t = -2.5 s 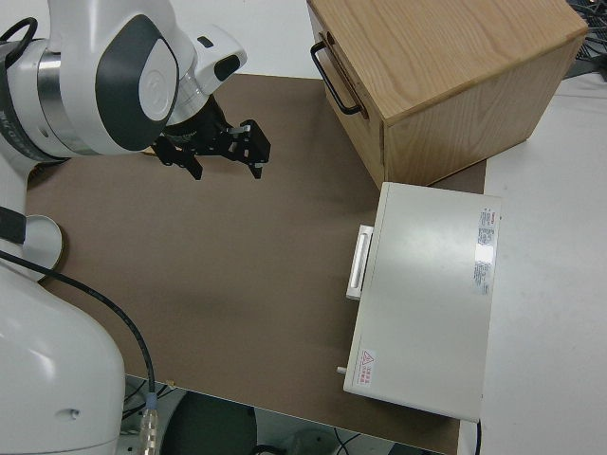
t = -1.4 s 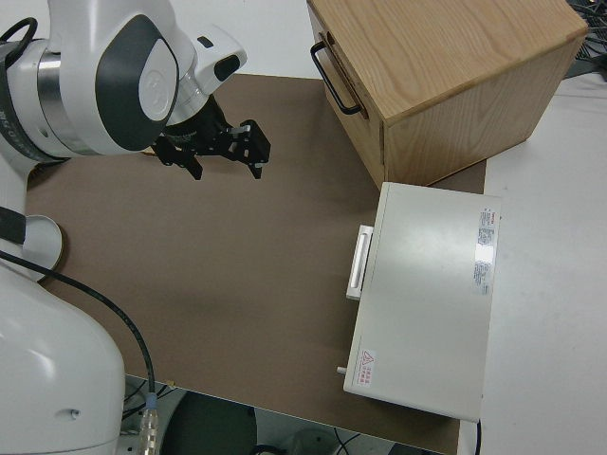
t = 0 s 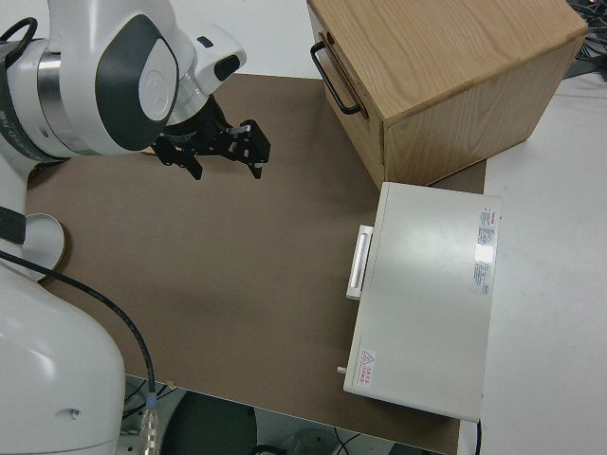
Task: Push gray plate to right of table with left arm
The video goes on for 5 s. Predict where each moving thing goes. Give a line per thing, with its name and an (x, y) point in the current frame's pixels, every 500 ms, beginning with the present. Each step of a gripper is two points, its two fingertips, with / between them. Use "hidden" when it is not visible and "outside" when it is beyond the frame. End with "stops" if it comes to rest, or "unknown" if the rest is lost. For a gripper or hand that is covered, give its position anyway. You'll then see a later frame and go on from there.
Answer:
gray plate: (31, 249) (31, 249) (39, 250) (51, 251) (65, 255) (85, 265) (101, 268) (118, 272) (137, 274) (156, 276) (173, 277)
left gripper: (7, 251)/(5, 255) (7, 251)/(5, 255) (15, 252)/(12, 256) (26, 253)/(23, 257) (40, 256)/(37, 261) (60, 266)/(56, 270) (75, 270)/(71, 274) (91, 274)/(86, 277) (108, 277)/(104, 280) (126, 280)/(121, 283) (143, 281)/(138, 285)

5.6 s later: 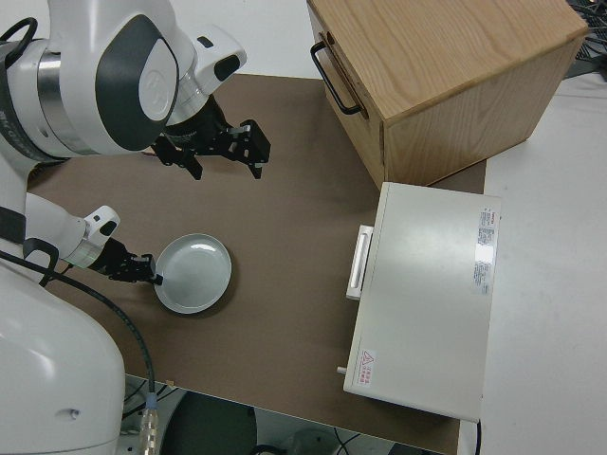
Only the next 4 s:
gray plate: (193, 274) (206, 271) stops
left gripper: (162, 280)/(157, 283) (175, 280)/(170, 283) (180, 276)/(175, 282) (152, 253)/(139, 259) (118, 228)/(97, 234) (85, 202)/(55, 208) outside outside outside

